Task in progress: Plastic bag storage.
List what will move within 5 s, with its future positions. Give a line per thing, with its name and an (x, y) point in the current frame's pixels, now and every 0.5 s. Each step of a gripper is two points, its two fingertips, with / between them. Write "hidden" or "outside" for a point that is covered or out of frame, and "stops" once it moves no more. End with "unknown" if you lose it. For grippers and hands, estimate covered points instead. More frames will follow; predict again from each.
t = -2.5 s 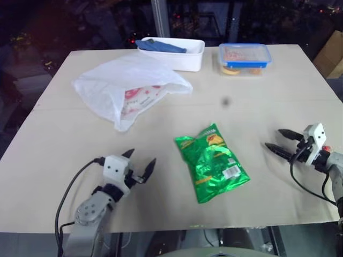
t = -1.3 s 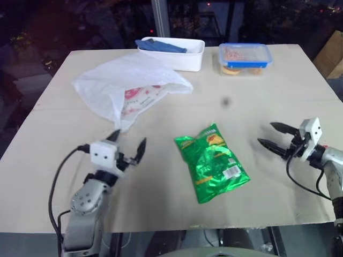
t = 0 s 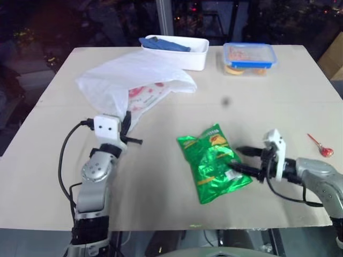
white plastic bag: (133, 86) (133, 86) (129, 91) (121, 99) (114, 107) (114, 119) (116, 126) (114, 127) stops
green chip bag: (214, 164) (214, 160) (194, 135) (164, 111) (134, 87) (132, 101) (132, 111) stops
red lollipop: (323, 148) (323, 148) (320, 146) (317, 144) (314, 141) (313, 140) (310, 138) (308, 137) stops
left gripper: (126, 112)/(129, 111) (127, 115)/(130, 113) (139, 119)/(142, 119) (157, 126)/(160, 127) (175, 133)/(178, 134) stops
right gripper: (227, 164)/(235, 149) (225, 167)/(229, 163) (203, 144)/(205, 143) (172, 122)/(174, 121) (141, 100)/(143, 99) (156, 114)/(162, 109) (176, 124)/(186, 112) (166, 90)/(182, 78) (159, 99)/(172, 86) (159, 98)/(167, 89) (162, 94)/(165, 91)

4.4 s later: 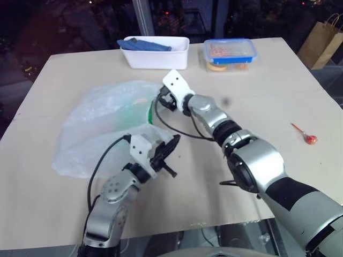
white plastic bag: (113, 127) (113, 127) (148, 106) (181, 91) (187, 94) (187, 97) (186, 97) (182, 97) (177, 95) (180, 96) (183, 96)
green chip bag: (130, 112) (131, 112) (152, 103) (182, 95) (194, 96) (195, 98) (195, 98) (193, 98) (191, 97) (193, 97) (195, 97)
red lollipop: (307, 136) (307, 136) hidden (318, 142) (319, 141) (327, 141) (306, 137) (239, 122) hidden hidden hidden
left gripper: (176, 134)/(180, 136) (176, 134)/(180, 135) (179, 126)/(182, 127) (176, 103)/(179, 104) (171, 99)/(173, 101) (171, 107)/(174, 108) (174, 109)/(177, 111) (177, 112)/(180, 113) (179, 115)/(182, 116) (177, 113)/(180, 115) (175, 112)/(178, 113)
right gripper: (158, 99)/(168, 88) (161, 95)/(165, 90) (211, 79)/(213, 77) (256, 88)/(261, 84) (292, 126)/(301, 121) (317, 146)/(326, 142) (296, 142)/(303, 140) (234, 128)/(237, 126) (167, 103)/(169, 100) (191, 107)/(197, 101) (214, 111)/(226, 102)

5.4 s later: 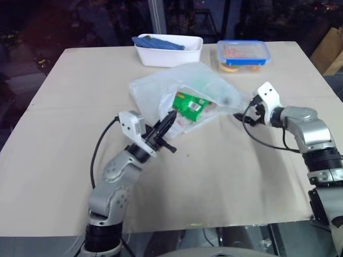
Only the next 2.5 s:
white plastic bag: (185, 96) (196, 87) (205, 73) (214, 81) (209, 115) (203, 137)
green chip bag: (196, 97) (201, 93) (214, 94) (212, 105) (213, 111) (209, 121)
left gripper: (174, 110)/(177, 112) (163, 86)/(167, 87) (144, 55)/(147, 57) (119, 66)/(137, 71) (113, 87)/(129, 88) (113, 157)/(125, 169)
right gripper: (233, 115)/(249, 103) (250, 81)/(256, 77) (268, 43)/(270, 41) (277, 82)/(287, 76) outside (289, 128)/(303, 122)

